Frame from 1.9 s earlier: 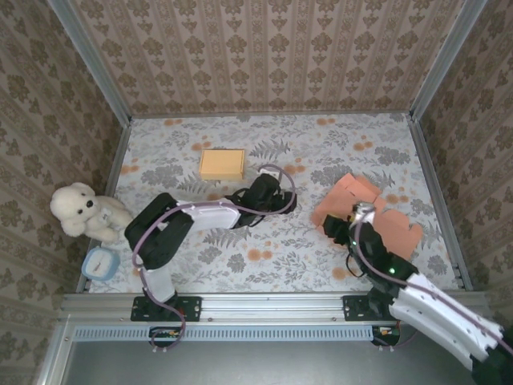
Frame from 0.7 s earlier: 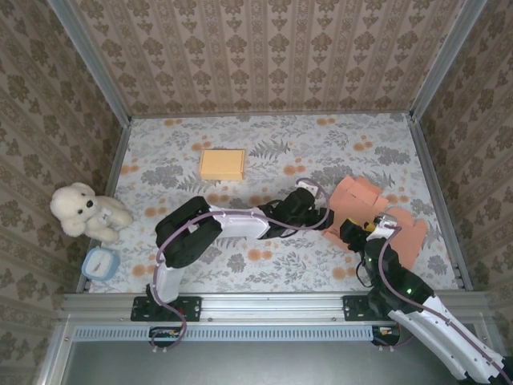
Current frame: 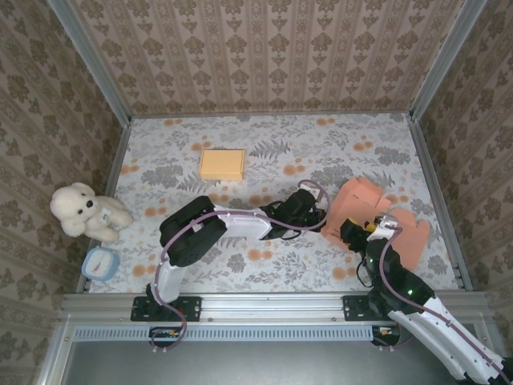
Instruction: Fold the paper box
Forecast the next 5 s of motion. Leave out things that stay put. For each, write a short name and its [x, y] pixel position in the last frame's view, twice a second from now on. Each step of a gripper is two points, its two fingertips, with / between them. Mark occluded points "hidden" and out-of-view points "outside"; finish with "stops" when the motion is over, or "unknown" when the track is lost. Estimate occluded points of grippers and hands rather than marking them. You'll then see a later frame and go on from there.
pink paper box: [374, 224] [310, 163] [291, 172] [287, 177] [296, 195] [298, 200] [296, 202] [291, 203] [294, 205] stops
robot's left gripper: [324, 218]/[324, 218] [273, 163]/[273, 163] [251, 168]/[251, 168] [246, 173]/[246, 173] [252, 181]/[253, 181] [256, 184]/[256, 184] [257, 184]/[257, 184] [250, 179]/[257, 186] [220, 189]/[232, 193] [268, 200]/[278, 209] [250, 180]/[260, 183]
robot's right gripper: [348, 219]/[365, 223] [333, 206]/[353, 207] [276, 169]/[295, 150] [273, 186]/[272, 157] [274, 178]/[268, 156] [285, 173]/[279, 156] [285, 168]/[281, 160] [287, 165]/[287, 164] [303, 166]/[303, 166] [307, 168]/[307, 167] [310, 172]/[310, 171]

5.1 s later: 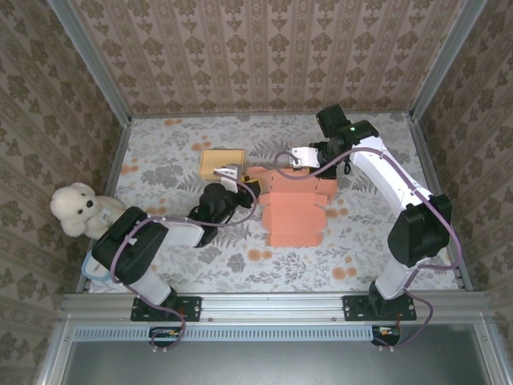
pink paper box: [294, 205] [297, 208] [298, 209] [298, 208] [298, 207] [295, 204] [295, 202] [294, 203] [295, 211] [297, 219] [298, 219]
robot's left gripper: [248, 178]/[257, 180] [251, 171]/[260, 173] [265, 173]/[277, 176] [258, 179]/[271, 185] [263, 193]/[273, 197] [251, 191]/[259, 192] [267, 190]/[275, 191] [260, 191]/[270, 192] [229, 189]/[241, 193] [242, 201]/[252, 206] [250, 198]/[259, 202]
robot's right gripper: [309, 172]/[309, 171] [309, 173]/[309, 173] [310, 174]/[310, 173] [309, 173]/[309, 172] [309, 173]/[309, 173] [310, 172]/[310, 172] [309, 173]/[309, 172] [308, 172]/[308, 172] [307, 181]/[307, 181] [302, 180]/[302, 180] [299, 182]/[299, 181]

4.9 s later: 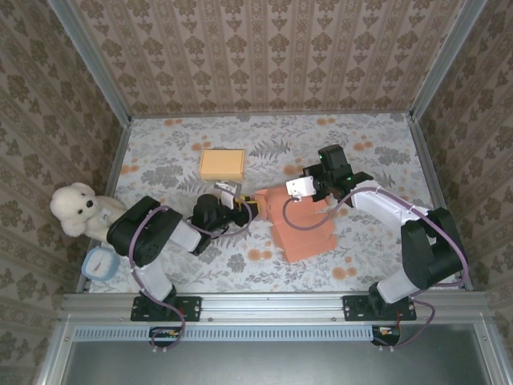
pink paper box: [298, 220] [298, 218] [290, 212] [283, 208] [281, 208] [281, 207] [283, 206] [284, 205] [284, 204] [282, 204] [277, 204]
robot's left gripper: [249, 199]/[258, 203] [255, 200]/[263, 205] [253, 202]/[261, 208] [226, 196]/[235, 198] [230, 200]/[239, 204] [243, 196]/[250, 201] [253, 197]/[261, 201] [253, 195]/[264, 199] [253, 189]/[263, 193] [249, 187]/[253, 188] [244, 185]/[246, 185]
robot's right gripper: [300, 182]/[300, 182] [298, 182]/[298, 181] [294, 178]/[294, 177] [284, 176]/[284, 176] stops

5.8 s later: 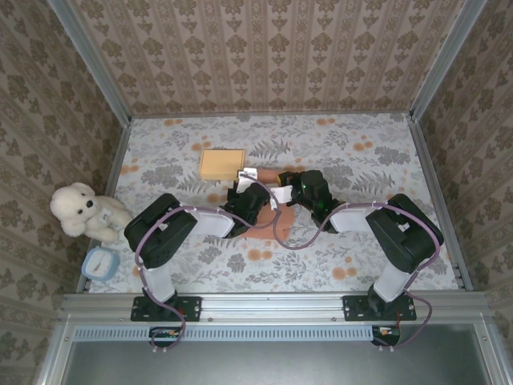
pink paper box: [269, 204] [269, 205] [272, 203] [270, 203] [268, 202] [264, 203] [260, 209] [262, 216] [264, 217] stops
robot's left gripper: [238, 182]/[240, 182] [237, 183]/[243, 184] [234, 183]/[246, 185] [238, 181]/[247, 183] [244, 182]/[245, 182] [239, 183]/[240, 183] [233, 194]/[234, 194] [239, 193]/[240, 193] [242, 194]/[242, 194] stops
robot's right gripper: [279, 176]/[279, 176] [280, 177]/[280, 176] [282, 177]/[282, 177] [284, 177]/[284, 177] [283, 177]/[283, 176] [285, 184]/[288, 170] [294, 155]/[305, 150] [278, 193]/[290, 193] [277, 192]/[291, 193] [284, 192]/[297, 193] [275, 195]/[287, 197]

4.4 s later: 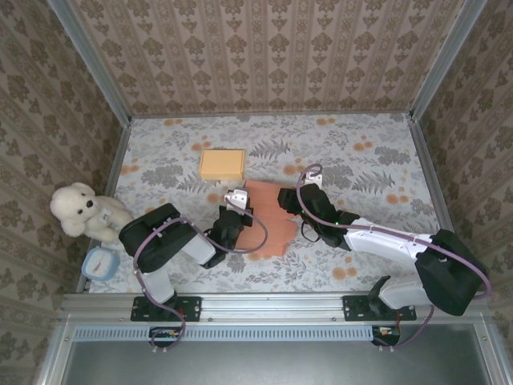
pink paper box: [265, 217] [267, 217] [268, 217] [269, 217] [269, 218] [269, 219] [259, 215] [252, 214] [252, 216] stops
robot's left gripper: [243, 195]/[244, 195] [245, 194]/[245, 194] [244, 194]/[245, 194] [243, 197]/[243, 197] [243, 197]/[244, 197] [244, 198]/[244, 198] [236, 197]/[236, 197] [224, 196]/[224, 196] [229, 195]/[230, 195] stops
robot's right gripper: [283, 190]/[297, 192] [277, 195]/[290, 197] [280, 196]/[293, 197] [291, 208]/[306, 208] [287, 210]/[301, 210] [275, 212]/[287, 211] [273, 213]/[286, 210] [290, 209]/[303, 204] [287, 212]/[297, 205] [284, 213]/[292, 207] [274, 214]/[282, 208]

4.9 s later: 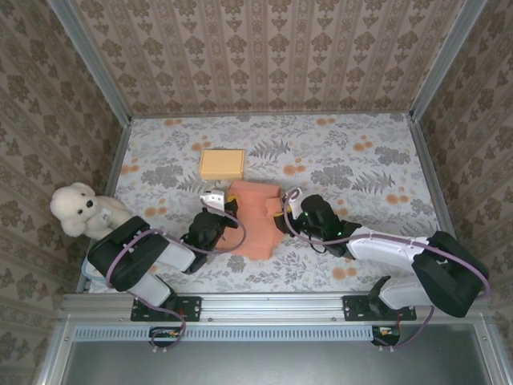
pink paper box: [253, 219] [261, 215] [270, 213] [269, 211] [267, 211] [268, 213] [269, 212] [269, 210] [264, 211] [274, 226] [282, 232]
robot's left gripper: [232, 196]/[233, 196] [237, 196]/[238, 196] [242, 198]/[242, 198] [240, 196]/[240, 196] [239, 199]/[240, 199] [239, 201]/[240, 201] [241, 200]/[241, 200] [240, 199]/[241, 199] [242, 192]/[243, 192] [267, 200]/[268, 201] [269, 212]/[269, 212]
robot's right gripper: [275, 216]/[283, 210] [279, 207]/[287, 203] [286, 201]/[291, 199] [292, 192]/[293, 192] [288, 193]/[293, 192] [282, 192]/[291, 190] [287, 187]/[292, 186] [288, 193]/[300, 191] [306, 194]/[321, 192] [325, 212]/[339, 212] [332, 218]/[345, 218]

